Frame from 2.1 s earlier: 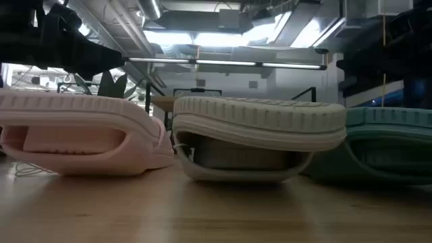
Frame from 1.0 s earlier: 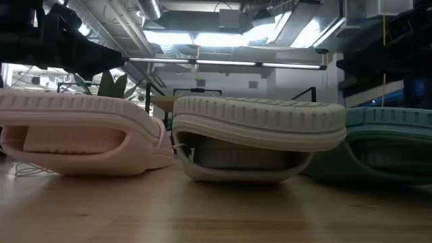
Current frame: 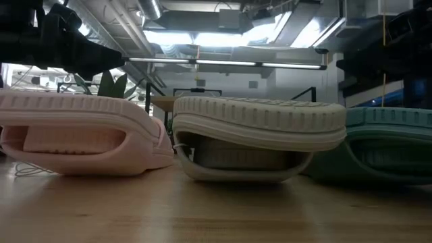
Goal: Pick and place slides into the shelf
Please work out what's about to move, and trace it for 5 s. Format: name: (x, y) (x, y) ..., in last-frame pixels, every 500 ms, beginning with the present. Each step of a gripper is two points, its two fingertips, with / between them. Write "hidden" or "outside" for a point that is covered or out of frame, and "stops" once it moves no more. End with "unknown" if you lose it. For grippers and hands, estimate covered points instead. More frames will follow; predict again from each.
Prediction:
robot's left gripper: (123, 62)/(121, 57) (123, 62)/(121, 56) (123, 62)/(121, 56) (123, 62)/(121, 56) (123, 61)/(121, 56) (123, 37)/(119, 30) (140, 16)/(135, 8) (150, 23)/(146, 15) (146, 6)/outside (151, 17)/(146, 10) outside
robot's right gripper: (345, 54)/(332, 62) (345, 54)/(332, 62) (345, 55)/(332, 62) (346, 53)/(332, 61) (347, 50)/(333, 60) (344, 32)/(332, 44) (333, 17)/(321, 28) (335, 2)/(318, 18) outside/(319, 6) outside/(308, 6) outside

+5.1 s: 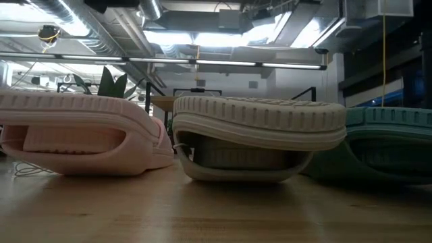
pair of green slides: (383, 145) (383, 145) (383, 145) (383, 145) (383, 145) (383, 145) (381, 144) (379, 146) (378, 149) stops
robot's left gripper: (136, 4)/outside (140, 24)/(134, 18) (142, 26)/(137, 20) (142, 26)/(137, 20) (142, 26)/(137, 20) (142, 27)/(137, 21) (142, 27)/(137, 21) (142, 27)/(137, 21) (141, 30)/(136, 25) stops
robot's right gripper: outside (337, 4)/(319, 12) (343, 66)/(326, 61) (329, 109)/(319, 96) (321, 112)/(312, 99) (318, 116)/(311, 104) (314, 130)/(309, 117) (304, 129)/(303, 115) (302, 145)/(301, 128) (303, 145)/(302, 134) (302, 144)/(301, 137)

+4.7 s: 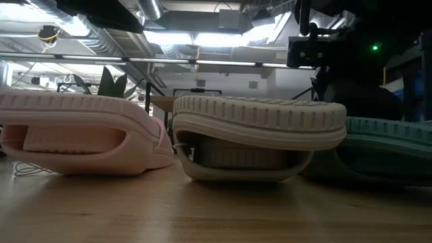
pair of green slides: (377, 151) (377, 151) (377, 152) (374, 141) (373, 128) (371, 109) (354, 42) (336, 23) (303, 8) (283, 4) (283, 9)
robot's right gripper: (302, 144)/(302, 136) (302, 143)/(301, 138) (302, 141)/(302, 140) (303, 135)/(303, 135) (303, 115)/(303, 115) (311, 101)/(311, 101) (301, 45)/(301, 45) (301, 18)/(301, 18) outside outside outside

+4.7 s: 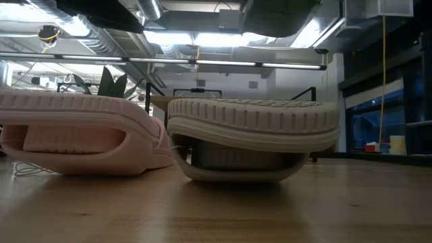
pair of green slides: (281, 5) (283, 11) (285, 19) (285, 30) (281, 35) (286, 39) (284, 49) (282, 69) (283, 80) (285, 82) (284, 84)
robot's right gripper: outside outside (271, 21)/(271, 21) (267, 34)/(267, 34) (267, 44)/(267, 44) (270, 49)/(270, 49) (268, 60)/(268, 60) (269, 74)/(269, 74) (272, 82)/(272, 82) stops

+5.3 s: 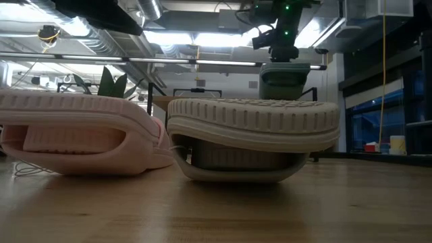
robot's left gripper: (140, 32)/(134, 27) (140, 32)/(134, 27) (140, 32)/(134, 27) (140, 32)/(134, 27) (141, 28)/(136, 22) (137, 12)/(129, 3) outside (119, 10)/outside (102, 29)/(88, 16) (95, 38)/(80, 26) (94, 38)/(79, 26)
robot's right gripper: (271, 83)/(271, 82) (271, 84)/(271, 81) (270, 74)/(270, 72) (265, 47)/(268, 49) (263, 9)/(265, 13) (280, 2)/(278, 10) (306, 2)/(298, 16) outside/(292, 16) (253, 4)/(251, 18) (232, 22)/(233, 24) (234, 54)/(234, 49)

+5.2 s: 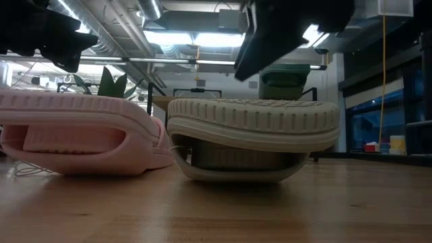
pair of beige slides: (250, 138) (250, 138) (250, 138) (250, 138) (248, 138) (246, 137) (246, 136) (246, 135) (236, 136) (228, 137) (227, 137)
robot's right gripper: (231, 76)/(231, 67) (222, 107)/(224, 95) (217, 113)/(221, 102) (219, 123)/(221, 111) (221, 143)/(224, 129) (219, 147)/(223, 133) (219, 145)/(224, 137) (219, 145)/(223, 136) (216, 136)/(224, 123) (214, 133)/(222, 121) (214, 127)/(223, 117)

